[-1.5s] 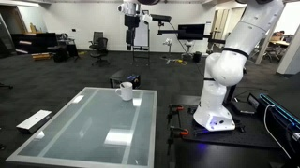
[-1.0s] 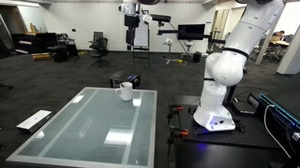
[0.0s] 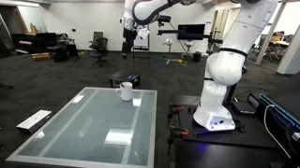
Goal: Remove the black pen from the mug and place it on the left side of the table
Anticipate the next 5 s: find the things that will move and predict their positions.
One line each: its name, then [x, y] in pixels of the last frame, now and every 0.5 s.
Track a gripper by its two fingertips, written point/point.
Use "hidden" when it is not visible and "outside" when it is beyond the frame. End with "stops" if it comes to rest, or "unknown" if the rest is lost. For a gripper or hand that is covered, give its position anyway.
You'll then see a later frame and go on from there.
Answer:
gripper: [128, 53]/[124, 58] [128, 60]/[123, 66] [129, 67]/[125, 72] [130, 68]/[125, 73] [130, 74]/[126, 79] [130, 77]/[126, 83] [128, 79]/[126, 82] [128, 79]/[127, 81] [128, 81]/[127, 83] [129, 83]/[128, 85] [128, 84]/[127, 86]

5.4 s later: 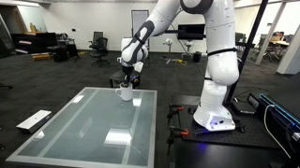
black pen: [125, 91] [125, 91] [125, 91] [125, 90] [125, 88] [124, 83] [120, 81] [115, 80] [111, 79] [109, 86] [107, 93]
gripper: [127, 85]/[127, 87] [125, 86]/[124, 88] [124, 87]/[123, 88] [123, 86]/[123, 87] [123, 83]/[122, 84] [121, 75]/[121, 76] [115, 67]/[115, 68] [108, 67]/[108, 68] [110, 74]/[110, 75] [109, 81]/[109, 82] [104, 87]/[104, 88]

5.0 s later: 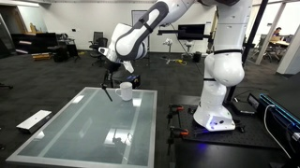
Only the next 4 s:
black pen: [107, 93] [103, 100] [98, 107] [100, 112] [104, 118] [107, 126] [107, 128] stops
gripper: [104, 87]/[104, 88] [96, 94]/[95, 96] [93, 101]/[92, 102] [93, 106]/[92, 108] [98, 113]/[97, 115] [102, 120]/[101, 122] [101, 117]/[96, 125] [93, 106]/[86, 117] [94, 100]/[87, 111]

